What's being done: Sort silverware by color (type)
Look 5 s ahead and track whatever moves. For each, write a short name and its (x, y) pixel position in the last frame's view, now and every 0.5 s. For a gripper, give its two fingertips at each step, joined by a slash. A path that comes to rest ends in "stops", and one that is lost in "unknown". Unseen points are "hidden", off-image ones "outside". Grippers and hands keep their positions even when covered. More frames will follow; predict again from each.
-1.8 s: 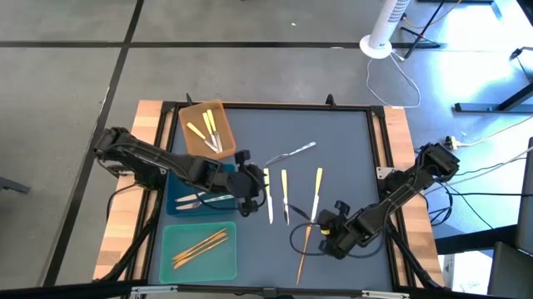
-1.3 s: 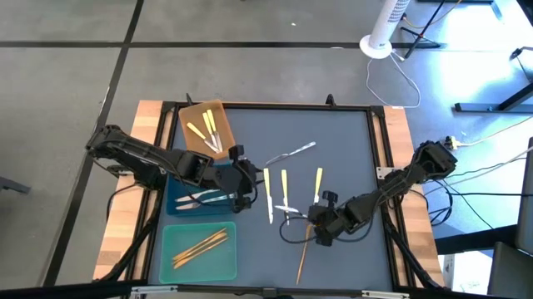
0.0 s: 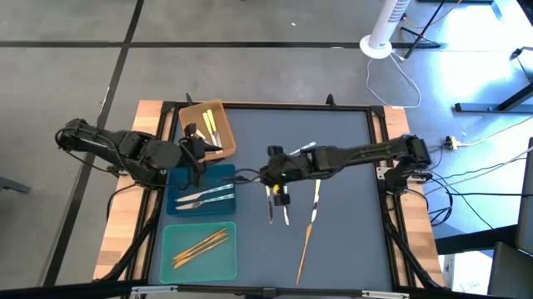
silver knife: (254, 180) (232, 180) (216, 186) (208, 191) (208, 191) (206, 191) stops
robot's left gripper: (223, 149)/(224, 158) (218, 146)/(220, 155) (213, 141)/(215, 149) (212, 140)/(214, 149) (212, 142)/(214, 150) (212, 142)/(214, 150) (212, 142)/(214, 150) (212, 142)/(214, 150) (212, 142)/(214, 150) (224, 147)/(226, 156) (250, 151)/(252, 160)
robot's right gripper: (263, 179)/(263, 179) (236, 178)/(236, 178) (225, 186)/(225, 186) (215, 189)/(215, 189) (218, 191)/(218, 190) (218, 192)/(217, 189) (218, 194)/(217, 187) (229, 191)/(227, 183) (259, 181)/(256, 173) (294, 166)/(293, 158) (314, 166)/(315, 159)

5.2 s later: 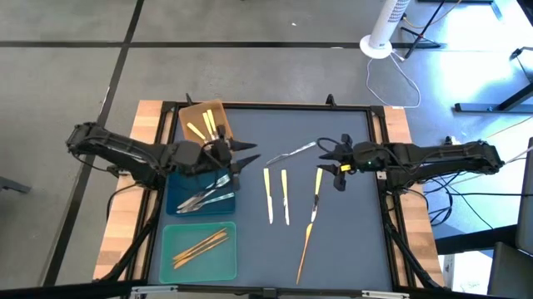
robot's left gripper: (257, 145)/(260, 154) (270, 129)/(274, 137) (280, 126)/(283, 134) (289, 129)/(293, 135) (285, 131)/(290, 136) (266, 158)/(272, 159) (265, 173)/(271, 173) (263, 177)/(269, 178) (265, 172)/(271, 174) (266, 170)/(272, 171) (265, 176)/(272, 177)

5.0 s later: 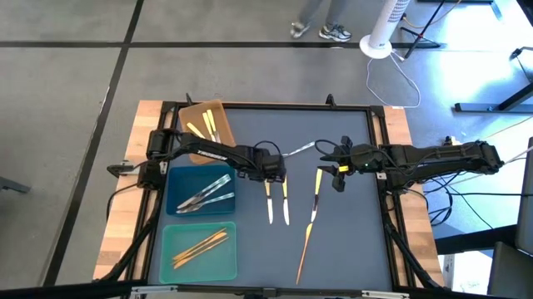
robot's left gripper: (265, 176)/(272, 177) (265, 177)/(271, 178) (265, 176)/(271, 177) (265, 179)/(271, 179) (265, 179)/(271, 180) (263, 179)/(269, 181) (264, 179)/(267, 180) (269, 177)/(272, 178) (289, 158)/(289, 158) (278, 166)/(280, 167) (274, 164)/(280, 169)

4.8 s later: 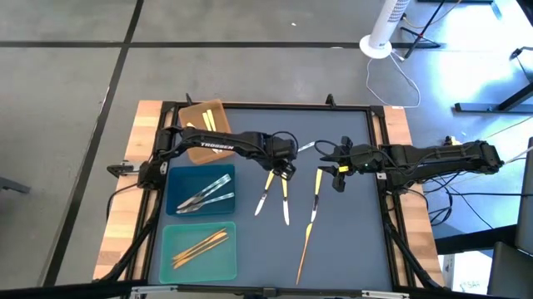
yellow-handled knife: (266, 191) (266, 191) (266, 191) (266, 191) (266, 191) (266, 191) (264, 190) (263, 186) (263, 177) (251, 156) (239, 135)
robot's left gripper: (276, 166)/(280, 169) (271, 166)/(280, 172) (271, 168)/(280, 174) (269, 170)/(277, 176) (270, 171)/(276, 175) (270, 171)/(276, 175) (271, 172)/(274, 174) (272, 171)/(275, 173) (278, 161)/(281, 163) (275, 141)/(279, 143) (254, 115)/(257, 118)

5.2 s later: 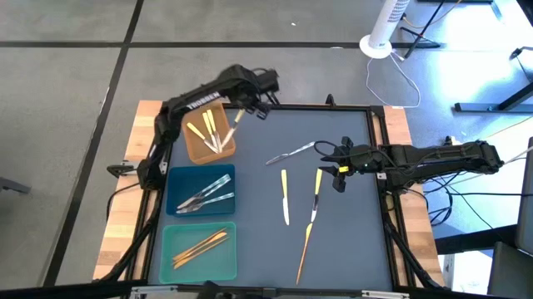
yellow-handled knife: (234, 126) (219, 123) (207, 124) (208, 136) (213, 133) (217, 131) (222, 130) stops
robot's left gripper: (244, 104)/(248, 107) (231, 88)/(235, 90) (215, 102)/(219, 103) (213, 114)/(217, 115) (215, 112)/(219, 113) (213, 111)/(220, 113) (214, 106)/(222, 107) (225, 112)/(231, 116) (236, 147)/(242, 153) (238, 173)/(243, 180) (238, 177)/(242, 183)

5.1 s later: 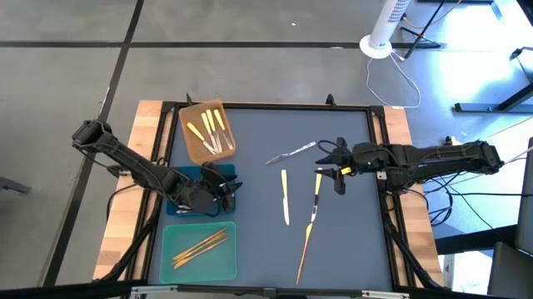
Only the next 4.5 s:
robot's right gripper: (315, 171)/(316, 164) (315, 176)/(315, 168) (318, 185)/(316, 177) (318, 181)/(316, 173) (316, 184)/(313, 177) (321, 185)/(316, 180) (322, 179)/(317, 175) (320, 179)/(315, 175) (324, 180)/(319, 176) (322, 179)/(320, 177)

